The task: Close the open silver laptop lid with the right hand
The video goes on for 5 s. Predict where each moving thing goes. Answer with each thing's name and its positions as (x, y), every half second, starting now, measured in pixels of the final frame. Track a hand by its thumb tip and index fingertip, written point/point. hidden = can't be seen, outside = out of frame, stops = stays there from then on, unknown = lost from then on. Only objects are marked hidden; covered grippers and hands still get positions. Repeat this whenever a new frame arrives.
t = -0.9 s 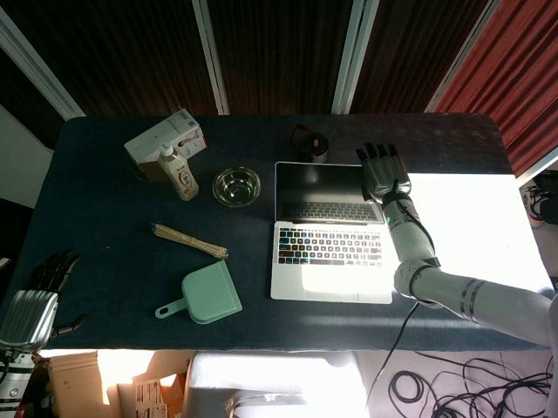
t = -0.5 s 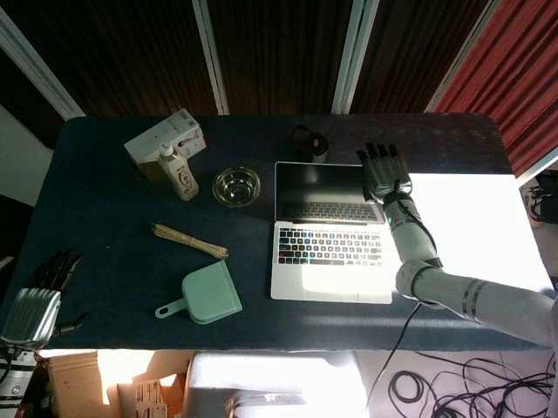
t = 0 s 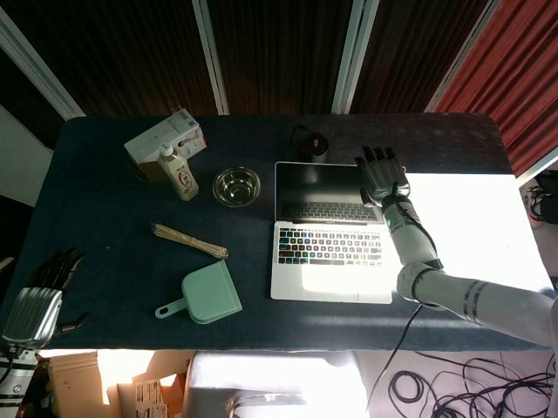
silver laptop: (333, 233) (334, 236) (334, 245) (335, 253) (336, 261) (336, 266) stops
right robot hand: (363, 189)/(356, 158) (361, 197)/(353, 167) (362, 217)/(349, 187) (365, 235)/(349, 205) (371, 250)/(352, 220) (372, 266)/(351, 238) (374, 286)/(350, 259) (377, 299)/(352, 273) (379, 310)/(355, 286) (378, 313)/(356, 290) (382, 316)/(359, 293)

